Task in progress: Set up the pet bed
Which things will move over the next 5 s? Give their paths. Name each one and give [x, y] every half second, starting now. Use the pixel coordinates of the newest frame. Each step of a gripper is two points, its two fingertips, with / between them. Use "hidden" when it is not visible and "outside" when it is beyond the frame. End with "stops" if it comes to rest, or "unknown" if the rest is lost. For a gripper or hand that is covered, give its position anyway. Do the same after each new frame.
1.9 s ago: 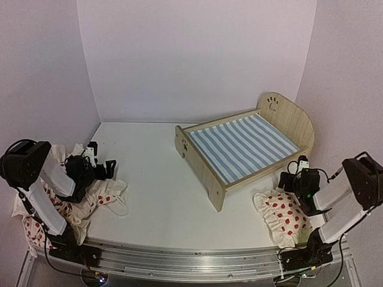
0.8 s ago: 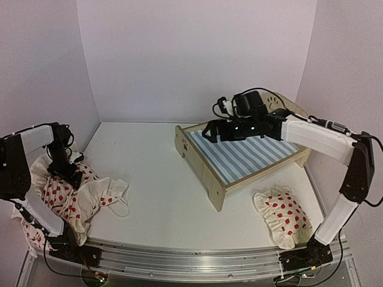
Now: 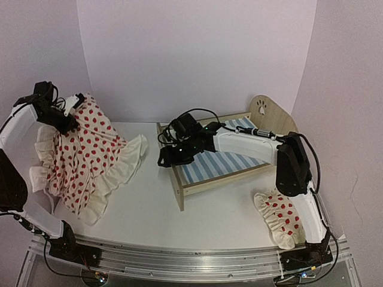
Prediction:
wooden pet bed frame with striped base: [227, 151] [209, 157] stops
large ruffled strawberry-print mattress with ties: [86, 159] [101, 88] [144, 102] [162, 120] [191, 142] [193, 143] [198, 150] [202, 156] [205, 160] stops
robot's left gripper: [77, 125]/[77, 125] [83, 51]/[83, 52] [136, 55]/[136, 55] [154, 66]/[162, 82] [161, 124]/[166, 141] [151, 153]/[152, 155] [175, 155]/[175, 155] [171, 168]/[171, 180] [141, 140]/[145, 150] [124, 175]/[127, 186] [141, 178]/[142, 185]
robot's right gripper: [159, 165]/[172, 163] [138, 154]/[156, 148] [175, 80]/[192, 73] [194, 110]/[194, 110] [230, 126]/[230, 126] [235, 125]/[235, 125] [249, 108]/[249, 108] [245, 129]/[254, 130] [225, 120]/[244, 117] [168, 181]/[182, 170] [176, 174]/[176, 174]

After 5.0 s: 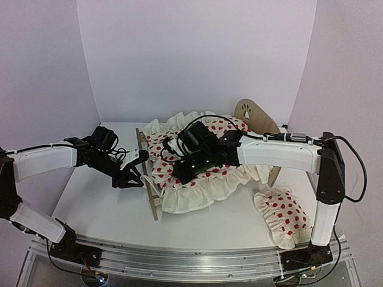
large ruffled strawberry-print mattress with ties: [205, 159] [209, 153] [214, 148] [213, 148] [212, 149] [211, 150] [210, 150] [210, 150] [209, 150] [209, 151] [205, 154]
robot's left gripper: [141, 178]/[142, 185] [141, 176]/[141, 176] [174, 169]/[174, 169] [175, 178]/[169, 194] [156, 153]/[156, 167] [154, 166]/[153, 176] [169, 161]/[169, 162] [164, 178]/[164, 179] [172, 153]/[172, 153] [165, 173]/[166, 178] [158, 167]/[160, 180]
robot's right gripper: [176, 174]/[176, 174] [181, 150]/[181, 150] [181, 134]/[181, 134] [179, 140]/[179, 140] [181, 144]/[181, 143] [180, 143]/[180, 143] [180, 143]/[180, 143] [181, 146]/[181, 146] [182, 148]/[182, 148] [182, 148]/[182, 148] [173, 155]/[173, 155]

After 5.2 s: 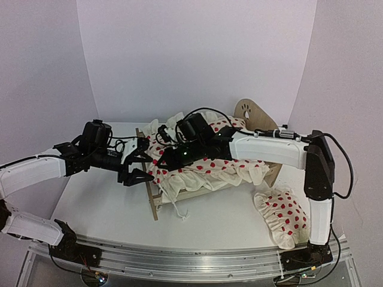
wooden pet bed frame with striped base: [209, 157] [209, 157] [209, 157] [212, 153] [214, 150] [214, 148] [213, 147] [209, 147] stops
large ruffled strawberry-print mattress with ties: [203, 155] [202, 154] [203, 154] [205, 150] [208, 146] [208, 144] [206, 143] [201, 144] stops
robot's left gripper: [152, 161]/[153, 178] [168, 181]/[166, 197] [169, 191]/[167, 207] [168, 188]/[168, 190] [167, 179]/[167, 181] [168, 175]/[169, 177] [167, 172]/[168, 174] [162, 174]/[162, 178] [155, 154]/[151, 179] [153, 212]/[146, 230] [160, 196]/[158, 209]
robot's right gripper: [160, 165]/[160, 165] [160, 165]/[178, 162] [194, 149]/[216, 145] [195, 187]/[206, 179] [164, 214]/[169, 203] [152, 201]/[157, 192] [163, 196]/[163, 196] [165, 204]/[166, 203] [163, 212]/[163, 212] [159, 201]/[159, 201] [156, 200]/[156, 200]

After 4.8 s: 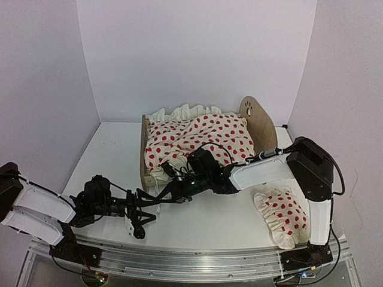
robot's left gripper: [159, 201]/[155, 217] [159, 197]/[157, 207] [157, 201]/[155, 209] [161, 202]/[160, 205] [158, 203]/[158, 204] [148, 211]/[148, 211] [148, 211]/[148, 211] [153, 194]/[153, 195] [155, 187]/[155, 188] [154, 184]/[154, 184] [155, 182]/[155, 182]
robot's right gripper: [158, 200]/[158, 200] [156, 199]/[156, 199] [157, 199]/[157, 199] [159, 200]/[159, 200] [157, 197]/[161, 198] [169, 201]/[178, 194] [172, 202]/[176, 197] [175, 210]/[175, 210] [172, 207]/[174, 203] [169, 201]/[173, 195] [171, 206]/[171, 206]

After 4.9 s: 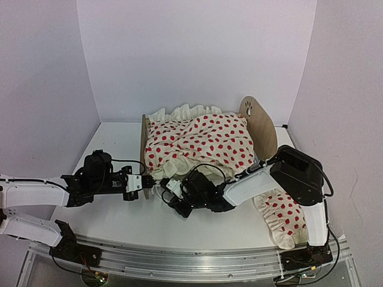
robot's left gripper: [155, 182]/[155, 182] [158, 180]/[158, 180] [166, 177]/[168, 187] [157, 169]/[159, 189] [153, 200]/[148, 217] [149, 182]/[149, 195] [151, 184]/[151, 195] [151, 189]/[151, 190] [146, 182]/[147, 182] [143, 189]/[143, 189] [143, 187]/[143, 187]
robot's right gripper: [171, 205]/[172, 203] [172, 214]/[172, 214] [162, 217]/[162, 217] [159, 218]/[159, 218] [155, 195]/[155, 195] [155, 192]/[155, 192] [155, 193]/[155, 193] [155, 191]/[157, 190] [157, 182]/[165, 181] [148, 189]/[155, 189] [154, 184]/[154, 184]

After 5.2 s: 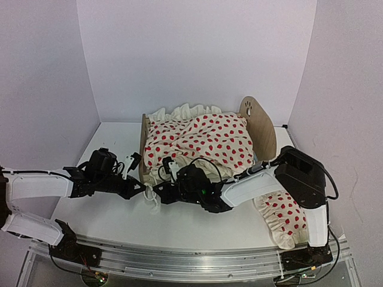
robot's left gripper: [144, 188]/[144, 188] [154, 187]/[154, 188] [158, 188]/[158, 188] [158, 188]/[158, 188] [158, 188]/[159, 188] [158, 188]/[159, 188] [157, 186]/[157, 187] [156, 182]/[157, 183] [151, 182]/[153, 187] [153, 202]/[151, 219] [158, 198]/[162, 211]
robot's right gripper: [155, 188]/[155, 188] [150, 189]/[151, 189] [157, 201]/[165, 197] [175, 195]/[177, 191] [167, 186]/[170, 182] [161, 189]/[165, 183] [161, 186]/[161, 186] [165, 188]/[165, 188] [166, 185]/[166, 185] stops

